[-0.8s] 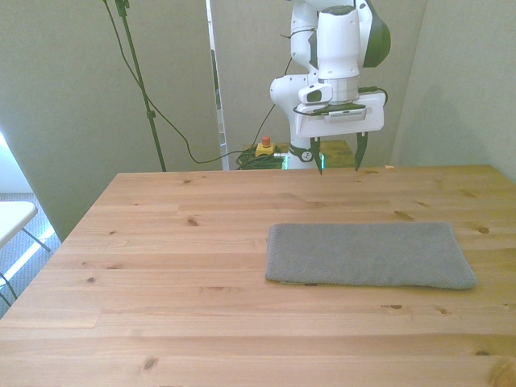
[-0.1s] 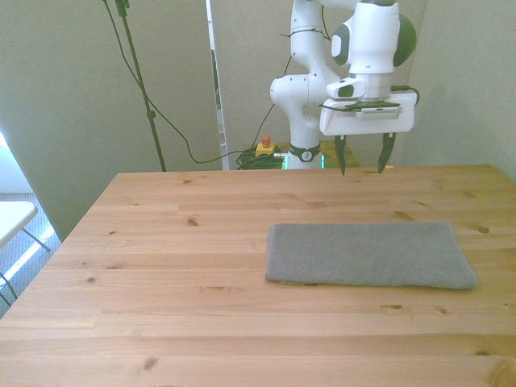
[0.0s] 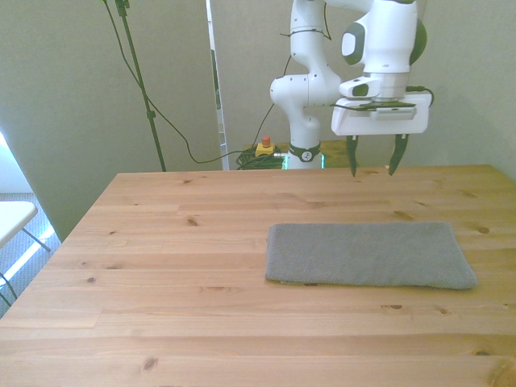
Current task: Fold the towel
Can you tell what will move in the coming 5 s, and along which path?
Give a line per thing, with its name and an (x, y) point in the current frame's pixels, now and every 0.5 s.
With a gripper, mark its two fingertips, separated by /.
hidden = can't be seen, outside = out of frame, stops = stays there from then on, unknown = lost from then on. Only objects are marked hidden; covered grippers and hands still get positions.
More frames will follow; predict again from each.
gray towel: (366, 254) (366, 254) (366, 254) (366, 254) (366, 254) (366, 254) (366, 254) (370, 250) (352, 240) (329, 236) (315, 241)
gripper: (357, 173)/(392, 172) (407, 191)/(445, 199) (438, 223)/(471, 237) (447, 234)/(479, 250) (446, 240)/(477, 257) (429, 240)/(456, 259) (433, 247)/(446, 257) (438, 236)/(442, 238) (400, 197)/(400, 197) (332, 178)/(333, 178) (292, 210)/(293, 210)

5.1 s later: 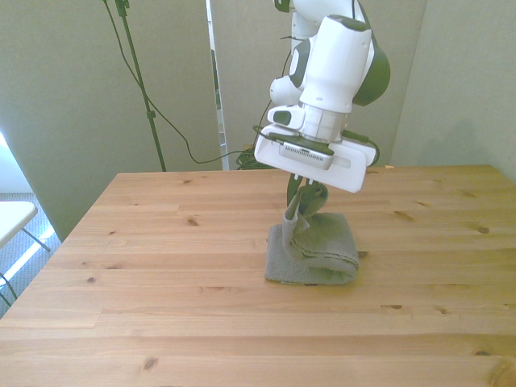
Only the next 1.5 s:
gripper: (294, 220)/(294, 220) (296, 228)/(298, 228) (285, 176)/(306, 176) (292, 158)/(322, 154)

